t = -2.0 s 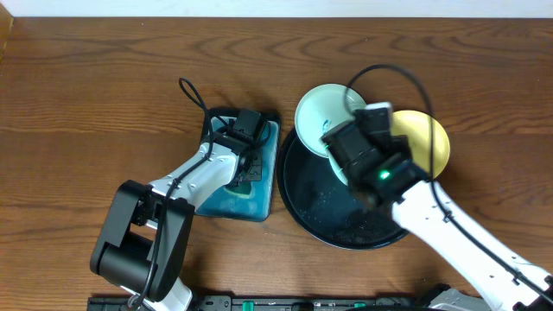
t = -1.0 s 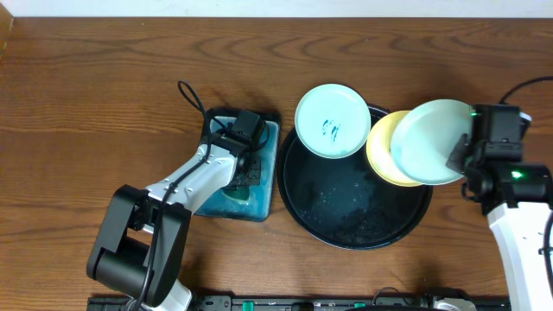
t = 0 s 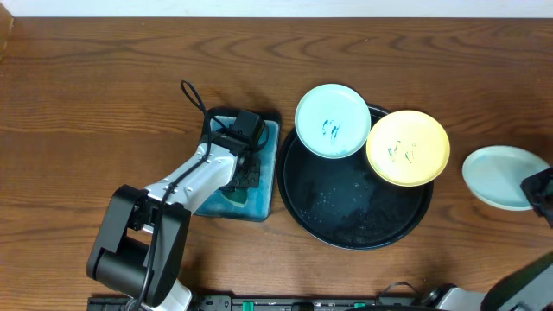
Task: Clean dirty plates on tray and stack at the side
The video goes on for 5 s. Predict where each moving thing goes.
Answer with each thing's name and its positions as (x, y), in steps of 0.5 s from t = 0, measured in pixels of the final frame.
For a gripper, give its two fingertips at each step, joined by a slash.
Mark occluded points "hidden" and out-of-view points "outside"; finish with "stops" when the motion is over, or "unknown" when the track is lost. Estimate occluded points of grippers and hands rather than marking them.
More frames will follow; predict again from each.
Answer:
plain mint plate: (506, 178) (495, 181) stops
yellow plate: (408, 148) (408, 148) (408, 148) (402, 149) (396, 150) (383, 160) (360, 182) (349, 193) stops
robot's left gripper: (238, 179)/(241, 179) (237, 178)/(242, 179) (236, 177)/(244, 178) (236, 177)/(245, 178) (236, 177)/(245, 178) (233, 176)/(248, 178) (239, 178)/(241, 178) (227, 179)/(245, 182) (229, 186)/(244, 188) (238, 189)/(240, 189) (234, 172)/(252, 173)
robot's right gripper: (542, 205)/(542, 205) (519, 185)/(530, 205) (461, 136)/(477, 149) (437, 147)/(445, 151) (448, 148)/(448, 148) (409, 173)/(409, 173) (387, 194)/(387, 194) stops

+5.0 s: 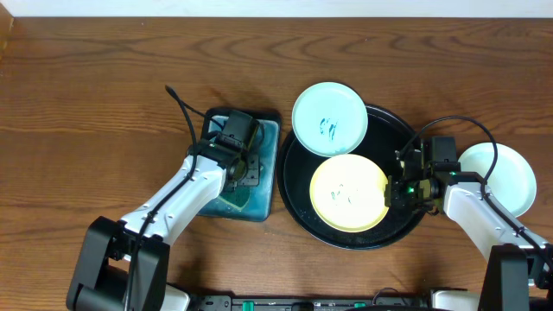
green and yellow sponge: (238, 186) (238, 184) (239, 182) (239, 181) (239, 181) (239, 181) (241, 172) (243, 159) (238, 149) stops
robot's left gripper: (234, 172)/(252, 173) (241, 175)/(246, 175) (232, 168)/(246, 168) (235, 172)/(249, 173) (237, 176)/(247, 176) (241, 177)/(244, 177) (240, 169)/(242, 170) (240, 156)/(242, 156) (231, 144)/(233, 144) stops

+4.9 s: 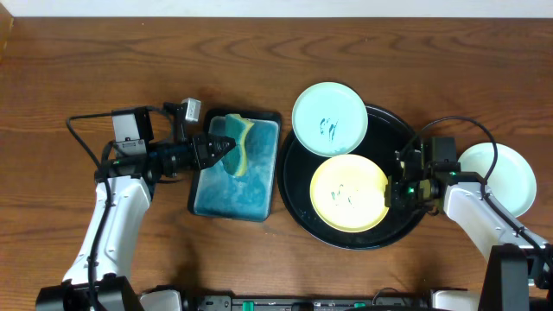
green and yellow sponge: (237, 145) (237, 145) (237, 146) (235, 148) (237, 156) (244, 164) (251, 165) (273, 158) (300, 167) (330, 187) (338, 187)
robot's left gripper: (232, 142)/(233, 142) (233, 142)/(234, 142) (233, 142)/(234, 142) (231, 145)/(233, 145) (231, 151)/(233, 151) (242, 163)/(244, 163) (229, 162)/(232, 162) (250, 148)/(252, 148) (331, 166)/(333, 167) (353, 195)/(355, 196) (332, 182)/(334, 183)

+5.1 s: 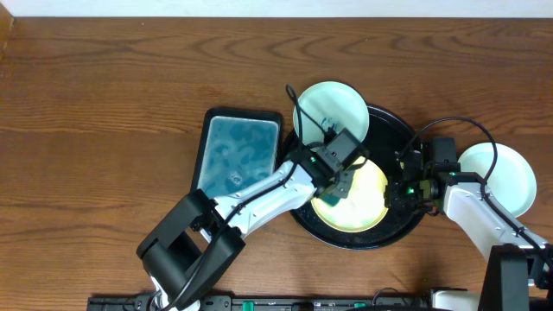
yellow plate: (350, 193) (350, 193) (350, 194) (350, 194) (349, 194) (349, 194) (346, 191) (343, 189) (340, 187) (361, 176) (382, 165)
green and yellow sponge: (337, 185) (354, 192) (345, 191) (338, 184) (331, 177) (324, 170) (297, 172) (270, 175) (244, 177) stops
robot's left gripper: (337, 177)/(339, 178) (356, 185)/(358, 186) (334, 183)/(336, 184) (354, 176)/(356, 177) (346, 190)/(349, 191) (322, 159)/(324, 160) (255, 150)/(257, 150) (243, 170)/(245, 171) stops
robot's right gripper: (386, 196)/(386, 196) (386, 196)/(386, 196) (386, 196)/(386, 196) (386, 196)/(386, 196) (386, 196)/(386, 196) (385, 196)/(386, 196) (383, 194)/(387, 194) (383, 194)/(383, 194) (378, 184)/(378, 184) (407, 174)/(407, 174) (423, 164)/(423, 164)

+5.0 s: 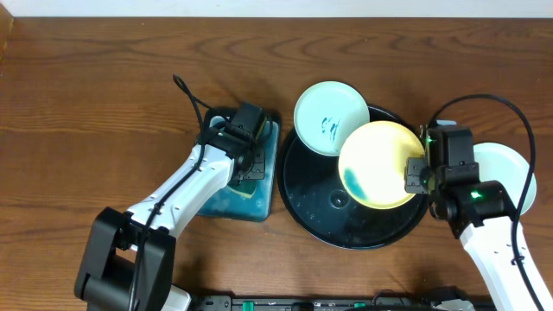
yellow plate: (382, 165) (385, 164) (385, 168) (377, 167) (370, 173) (365, 177) (366, 177) (371, 175) (379, 169) (384, 162) (392, 154)
robot's right gripper: (423, 164)/(423, 164) (426, 161)/(426, 161) (424, 161)/(424, 161) (409, 153)/(409, 153) (400, 157)/(400, 157) (392, 162)/(392, 162) (401, 162)/(401, 162) (402, 161)/(402, 161) (410, 158)/(410, 158) (417, 154)/(417, 154) (421, 135)/(421, 135)

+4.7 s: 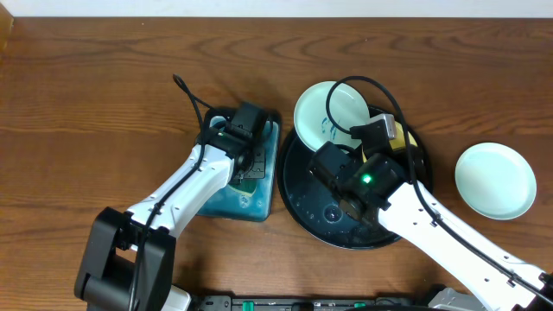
yellow plate: (387, 159) (396, 150) (398, 148) (423, 143) (479, 147) (497, 176) stops
mint plate with blue marks: (331, 118) (331, 118) (331, 118) (331, 118) (331, 118) (331, 118) (331, 118) (331, 118) (331, 118) (331, 120) (338, 143)
robot's right gripper: (418, 151)/(418, 151) (420, 129)/(420, 129) (418, 126)/(418, 126) (459, 150)/(459, 150) (514, 180)/(514, 180) (520, 205)/(523, 211) (493, 156)/(506, 180) (406, 125)/(431, 132) (369, 121)/(387, 121) (363, 129)/(364, 129) (381, 158)/(381, 158)

